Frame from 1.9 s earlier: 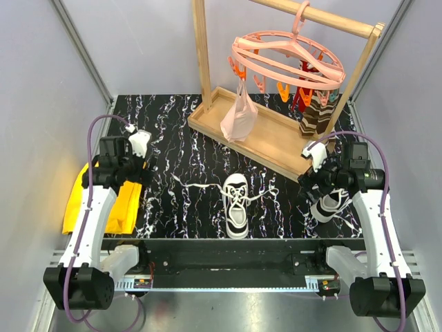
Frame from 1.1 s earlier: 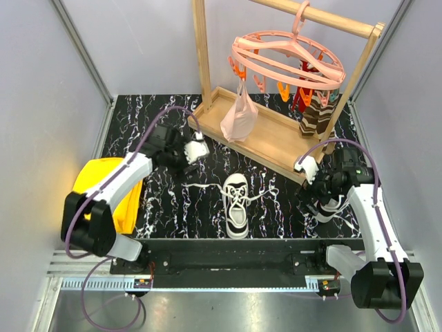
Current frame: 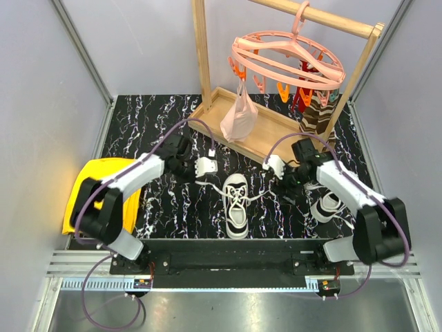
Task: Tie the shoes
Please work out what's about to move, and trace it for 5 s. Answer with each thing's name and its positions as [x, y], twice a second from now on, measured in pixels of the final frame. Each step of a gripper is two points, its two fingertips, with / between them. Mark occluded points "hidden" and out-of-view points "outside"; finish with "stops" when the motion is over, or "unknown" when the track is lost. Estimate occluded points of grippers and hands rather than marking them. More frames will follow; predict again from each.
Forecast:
left gripper: [182, 185]/[191, 182] [186, 191]/[193, 188] [193, 190]/[195, 188] [195, 188]/[197, 187] [197, 214]/[200, 212] [196, 218]/[200, 215] [197, 207]/[201, 204] [200, 182]/[204, 179] [197, 180]/[202, 177] [193, 183]/[200, 181] [192, 187]/[198, 184]
right gripper: [275, 194]/[288, 203] [270, 188]/[283, 194] [269, 187]/[275, 190] [249, 155]/[252, 158] [208, 176]/[212, 179] [205, 175]/[215, 180] [220, 175]/[232, 179] [242, 180]/[253, 184] [249, 181]/[260, 185] [245, 184]/[256, 188] [230, 193]/[240, 197]

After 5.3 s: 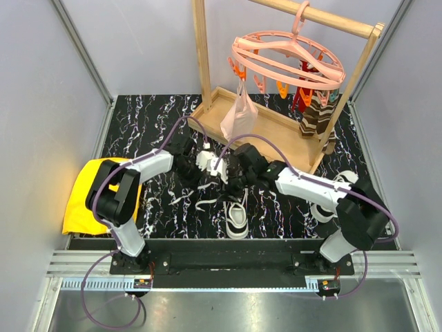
left gripper: [191, 189]/[198, 186] [190, 188]/[197, 185] [190, 187]/[196, 185] [191, 190]/[196, 187] [196, 199]/[199, 196] [200, 212]/[203, 209] [204, 217]/[208, 214] [209, 211]/[213, 207] [221, 199]/[225, 195] [234, 199]/[237, 196] [239, 202]/[242, 198]
right gripper: [221, 199]/[231, 202] [203, 209]/[214, 212] [199, 209]/[207, 213] [209, 201]/[214, 204] [236, 194]/[239, 196] [261, 199]/[264, 201] [263, 201]/[267, 203] [261, 201]/[264, 204] [255, 202]/[258, 204] stops

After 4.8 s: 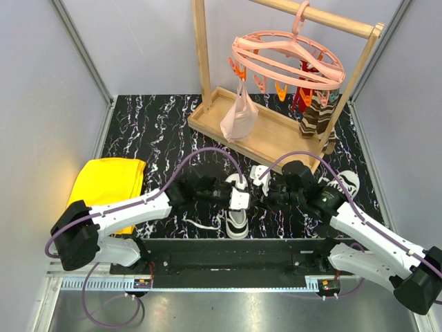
left gripper: [238, 201]/[241, 198] [240, 203]/[243, 199] [242, 199]/[245, 195] [240, 185]/[242, 182] [239, 180]/[241, 177] [238, 180]/[240, 177] [238, 180]/[240, 177] [233, 180]/[240, 175] [227, 181]/[239, 173] [225, 183]/[238, 178] [216, 181]/[227, 177]
right gripper: [252, 202]/[256, 205] [253, 201]/[257, 204] [252, 201]/[258, 206] [248, 193]/[255, 200] [239, 186]/[247, 194] [234, 185]/[243, 192] [234, 186]/[241, 192] [241, 179]/[245, 184] [240, 189]/[244, 192] [240, 194]/[243, 197] [243, 197]/[245, 200]

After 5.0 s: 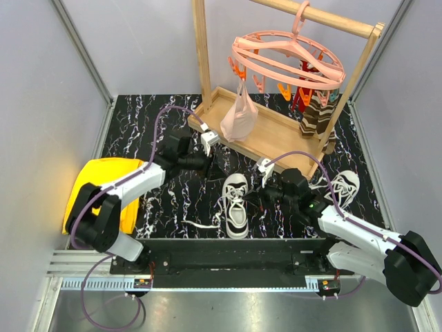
left gripper: [215, 180]/[227, 176] [219, 189]/[230, 188] [222, 190]/[231, 188] [221, 190]/[231, 188] [222, 191]/[230, 189] [225, 189]/[230, 188] [228, 184]/[232, 183] [228, 190]/[232, 188] [230, 197]/[235, 195] [228, 200]/[232, 198] [221, 186]/[228, 184]

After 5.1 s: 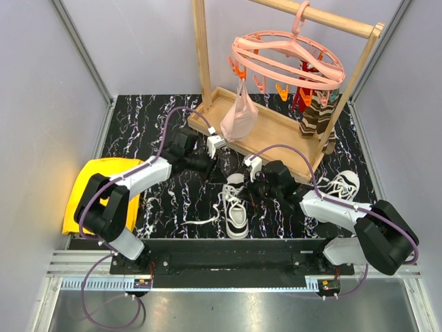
left gripper: [220, 184]/[227, 182] [226, 188]/[233, 186] [229, 192]/[236, 190] [230, 194]/[236, 192] [230, 197]/[236, 196] [231, 194]/[236, 192] [231, 190]/[235, 189] [231, 187]/[234, 186] stops
right gripper: [237, 195]/[240, 198] [237, 196]/[240, 198] [238, 196]/[240, 198] [238, 196]/[240, 198] [238, 196]/[240, 198] [238, 196]/[241, 198] [238, 196]/[244, 200] [229, 203]/[238, 208] [212, 217]/[222, 220] [204, 222]/[213, 225] [204, 221]/[209, 223]

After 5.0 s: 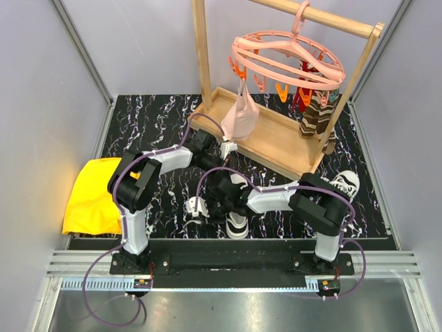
white shoelace: [229, 200] [231, 197] [233, 196] stops
pink bra: [241, 118] [237, 117] [230, 118] [249, 121] [245, 126] [237, 123] [252, 121] [238, 118] [244, 119] [238, 118] [242, 118]
left gripper: [231, 184]/[233, 183] [219, 182]/[221, 180] [201, 180]/[203, 178] [195, 178]/[198, 175] [187, 182]/[190, 180] [192, 186]/[196, 184] [194, 185]/[198, 183] [194, 185]/[198, 183] [195, 185]/[199, 183] [189, 178]/[193, 175] [179, 174]/[182, 171]
right gripper: [204, 221]/[209, 223] [225, 205]/[229, 207] [262, 195]/[265, 197] [287, 183]/[290, 186] [288, 191]/[295, 197] [261, 197]/[273, 205] [245, 191]/[257, 195] [247, 194]/[257, 197] [247, 194]/[254, 197] [260, 193]/[265, 196] [274, 201]/[278, 204]

